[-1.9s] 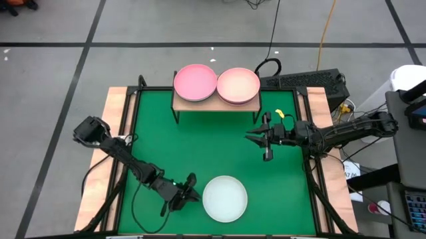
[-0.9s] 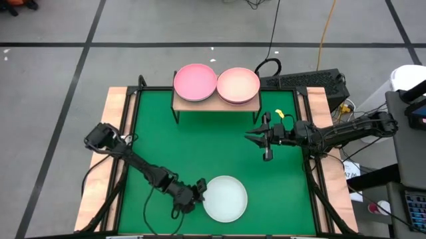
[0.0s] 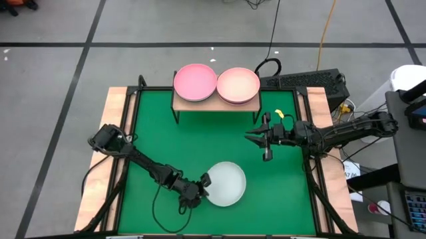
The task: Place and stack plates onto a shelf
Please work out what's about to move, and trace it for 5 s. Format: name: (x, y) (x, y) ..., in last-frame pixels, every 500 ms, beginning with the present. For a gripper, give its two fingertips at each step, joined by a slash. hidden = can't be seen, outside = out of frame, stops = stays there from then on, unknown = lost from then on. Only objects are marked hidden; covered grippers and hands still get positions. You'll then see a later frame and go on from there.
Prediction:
white plate: (224, 184) (216, 155) (212, 119) (208, 96) (202, 86) (196, 76) (195, 77) (196, 79) stops
robot's left gripper: (207, 196)/(207, 196) (202, 172)/(202, 172) (201, 139)/(201, 139) (198, 116)/(198, 116) (193, 95)/(193, 95) (188, 94)/(188, 95) (188, 95)/(188, 96) (189, 96)/(189, 97) (190, 95)/(190, 97) (193, 92)/(193, 94) (194, 94)/(193, 96)

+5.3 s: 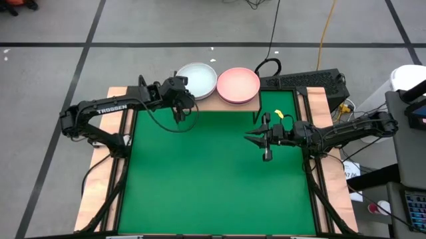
robot's left gripper: (193, 96)/(193, 98) (194, 94)/(194, 98) (185, 103)/(185, 108) (171, 112)/(171, 117) (173, 126)/(172, 131) (157, 125)/(156, 130) (140, 128)/(139, 133) (148, 120)/(148, 125) (154, 130)/(153, 135) (155, 135)/(154, 140) (162, 138)/(161, 143)
robot's right gripper: (245, 137)/(245, 134) (245, 137)/(245, 134) (245, 137)/(245, 134) (245, 137)/(245, 134) (245, 137)/(245, 134) (255, 132)/(255, 128) (266, 129)/(266, 126) (266, 125)/(267, 122) (269, 126)/(269, 125) (276, 129)/(276, 129) (276, 134)/(276, 134)

